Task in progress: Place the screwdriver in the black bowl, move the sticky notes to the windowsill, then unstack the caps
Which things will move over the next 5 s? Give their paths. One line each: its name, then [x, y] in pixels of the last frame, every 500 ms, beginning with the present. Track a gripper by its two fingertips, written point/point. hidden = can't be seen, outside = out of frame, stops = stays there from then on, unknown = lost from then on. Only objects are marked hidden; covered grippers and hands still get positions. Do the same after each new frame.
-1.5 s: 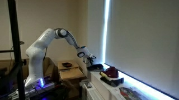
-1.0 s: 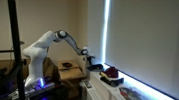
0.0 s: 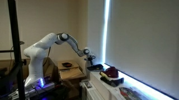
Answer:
gripper: [93, 67]/[93, 67] [93, 66]/[93, 66] [95, 64]/[94, 63] [97, 64]/[96, 61] [94, 65]/[92, 63] [96, 64]/[96, 62] [97, 67]/[98, 66] [95, 70]/[98, 68] [91, 71]/[94, 67] [92, 66]/[94, 61] [96, 59]/[97, 54]

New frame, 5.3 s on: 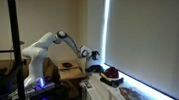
gripper: [98, 59]/[99, 55] [97, 61]/[99, 57] [97, 63]/[100, 59] [97, 67]/[101, 65] [96, 69]/[101, 67] [94, 71]/[99, 70] [96, 69]/[99, 68] [97, 69]/[97, 69] [96, 69]/[96, 69] [96, 67]/[96, 67] [98, 68]/[98, 68]

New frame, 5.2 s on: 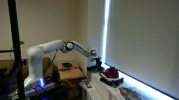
black cap with yellow logo: [96, 68] [99, 67] [102, 64] [103, 60] [106, 57] [112, 55] [113, 57] [113, 59] [111, 57] [111, 53] [110, 56]
gray cap: [96, 70] [99, 69] [101, 68] stops
gripper: [100, 68]/[100, 68] [104, 67]/[104, 67] [107, 61]/[107, 61] [102, 54]/[102, 54] [107, 53]/[107, 53] [112, 49]/[112, 49] [115, 52]/[115, 51] [113, 55]/[113, 55] [112, 53]/[112, 53] [111, 48]/[112, 48] [106, 50]/[109, 50]

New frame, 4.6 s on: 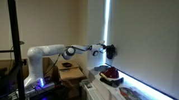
black cap with yellow logo: [111, 52] [110, 57] [108, 62] [108, 63] [106, 63] [103, 63] [104, 63] [104, 63] [105, 63] [105, 63] [106, 62]
gripper: [110, 47]/[112, 47] [105, 51]/[109, 52] [110, 61]/[113, 61] [111, 67]/[113, 67] [105, 64]/[109, 63] [102, 64]/[106, 62] [105, 63]/[108, 62] [106, 62]/[108, 62] [106, 63]/[109, 61] [106, 62]/[110, 58] [107, 60]/[111, 56]

